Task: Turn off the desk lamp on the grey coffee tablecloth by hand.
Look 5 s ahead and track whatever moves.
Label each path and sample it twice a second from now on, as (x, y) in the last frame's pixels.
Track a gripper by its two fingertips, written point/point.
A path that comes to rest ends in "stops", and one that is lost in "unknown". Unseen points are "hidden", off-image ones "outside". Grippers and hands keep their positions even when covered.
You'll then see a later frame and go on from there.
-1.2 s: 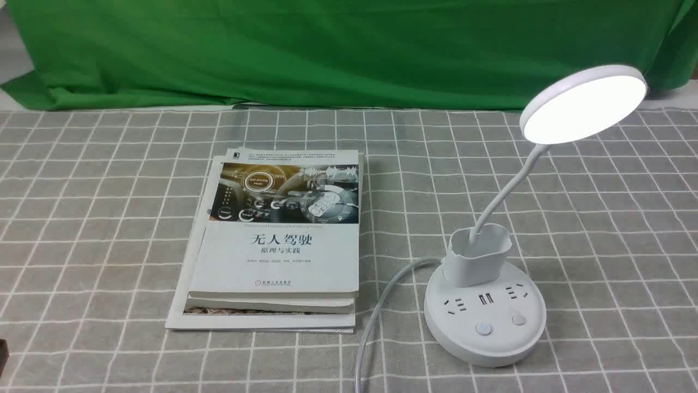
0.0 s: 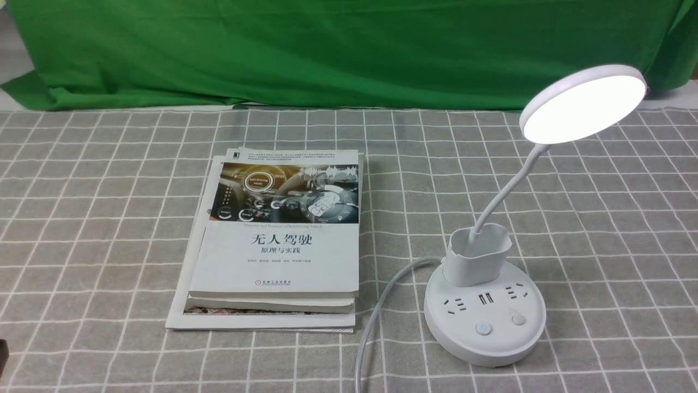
robot's right gripper: outside outside (542, 344)/(544, 344) (520, 305)/(523, 305) (518, 293)/(521, 292) (519, 310)/(522, 310) (523, 302)/(526, 302) (522, 310)/(525, 310) (533, 291)/(536, 291) (516, 309)/(519, 309) (640, 258)/(644, 258)

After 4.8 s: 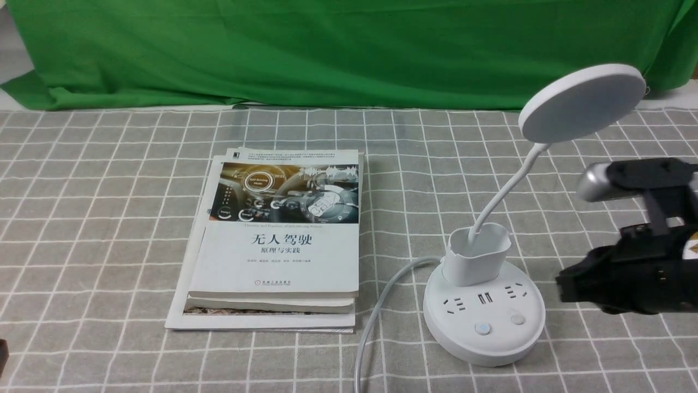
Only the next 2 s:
robot's right gripper: (567, 279)/(570, 279) outside outside outside outside

